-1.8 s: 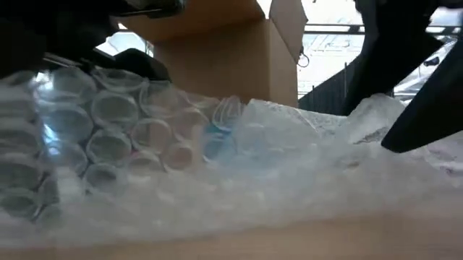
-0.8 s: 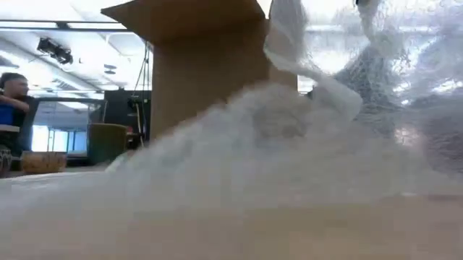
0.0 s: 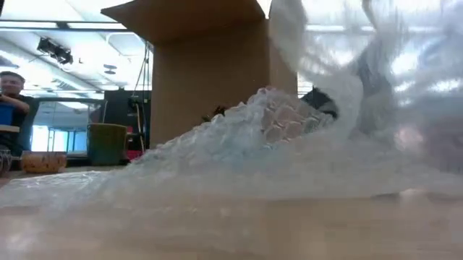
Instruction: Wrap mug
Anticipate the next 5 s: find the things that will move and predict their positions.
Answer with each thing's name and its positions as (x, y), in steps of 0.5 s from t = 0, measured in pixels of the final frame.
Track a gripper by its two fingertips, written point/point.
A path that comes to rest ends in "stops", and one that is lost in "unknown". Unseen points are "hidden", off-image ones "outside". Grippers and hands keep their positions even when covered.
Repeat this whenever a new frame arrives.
clear bubble wrap sheet: (297, 131) (274, 127) (277, 130) (276, 134) (269, 144) (255, 152) (238, 156) (228, 162) (224, 165) (219, 169) (219, 178)
left gripper: outside (241, 36)/(247, 31) outside (313, 72)/(319, 66) (190, 114)/(240, 133) (95, 167)/(154, 183) (74, 158)/(103, 147) (34, 62)/(76, 65) outside outside outside
right gripper: outside outside outside (407, 20)/(399, 19) (431, 82)/(425, 77) (454, 119)/(450, 108) (457, 91)/(452, 79) (445, 58)/(439, 50) (370, 115)/(363, 104) (326, 175)/(319, 161) (315, 167)/(307, 158)

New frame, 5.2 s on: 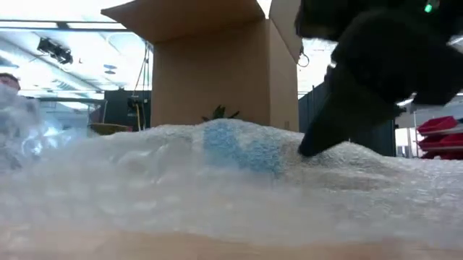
left gripper: outside outside outside outside (73, 89)/(75, 85) (84, 97)/(87, 93) (81, 107)/(84, 104) (84, 113)/(88, 110) (90, 119)/(95, 116) (94, 122)/(100, 118) (102, 121)/(107, 118)
right gripper: (305, 156)/(299, 150) (304, 162)/(298, 156) (303, 168)/(297, 162) (301, 168)/(294, 161) (297, 166)/(291, 159) (301, 165)/(295, 158) (313, 163)/(305, 156) (326, 167)/(317, 158) (337, 175)/(327, 166) (330, 172)/(318, 160) (312, 159)/(298, 149)

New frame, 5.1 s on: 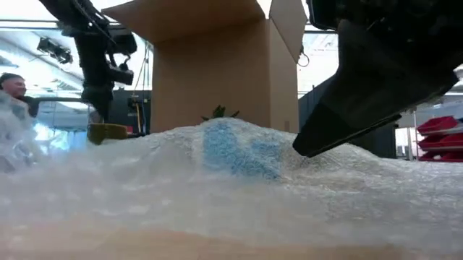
green and teal ceramic mug: (109, 144) (109, 144) (110, 142) (98, 128) (91, 105) (93, 56) (104, 29) (195, 41) (290, 60) (312, 80) (304, 113)
left gripper: (103, 121)/(109, 118) (102, 137)/(108, 132) (106, 139)/(111, 134) (93, 120)/(98, 114) (86, 91)/(91, 84) (95, 51)/(101, 42) outside outside (273, 30)/(289, 19) (271, 56)/(286, 43) (266, 96)/(280, 81)
right gripper: (308, 157)/(294, 147) (302, 153)/(287, 139) (307, 152)/(292, 136) (357, 115)/(347, 104) (409, 88)/(402, 81) (449, 95)/(442, 90) (459, 92)/(452, 87) (445, 88)/(436, 83) (447, 94)/(439, 88) (458, 104)/(449, 98) (460, 117)/(452, 110)

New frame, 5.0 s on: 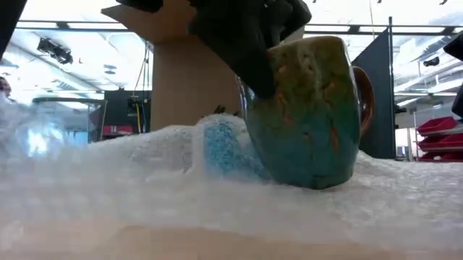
green and teal ceramic mug: (304, 113) (316, 115) stops
clear bubble wrap sheet: (221, 181) (222, 182) (223, 182) (223, 182) (224, 182) (227, 183) (231, 182) (242, 171) (259, 161) stops
left gripper: (266, 97)/(279, 81) (278, 78)/(292, 65) outside (6, 25)/(74, 49) outside outside outside outside outside outside outside
right gripper: (460, 117)/(452, 110) (458, 117)/(450, 110) outside outside outside outside outside (375, 81)/(365, 76) (389, 29)/(381, 23) (372, 30)/(366, 24) (341, 18)/(334, 13)

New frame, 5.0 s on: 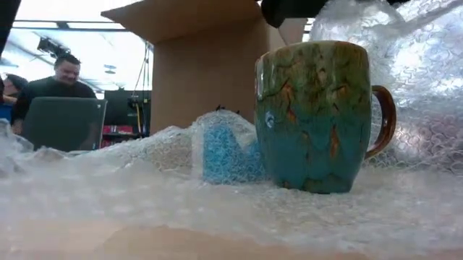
green and teal ceramic mug: (318, 116) (318, 116) (318, 116) (317, 115) (313, 115) (309, 115) stops
clear bubble wrap sheet: (260, 158) (260, 157) (260, 156) (260, 156) (257, 155) (254, 155) (251, 154) stops
right gripper: (340, 18)/(333, 13) outside outside (310, 3)/(302, 0) outside outside outside (279, 2)/(273, 0) (259, 12)/(252, 8) (231, 5)/(221, 2) outside

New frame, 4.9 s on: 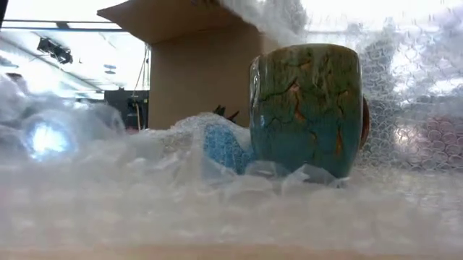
clear bubble wrap sheet: (249, 152) (253, 151) (257, 151) stops
left gripper: outside outside outside (297, 16)/(315, 10) (301, 24)/(319, 19) (306, 32)/(322, 27) (311, 40)/(326, 36) (317, 42)/(332, 37) (318, 43)/(333, 38) (317, 45)/(331, 40) (315, 49)/(330, 43)

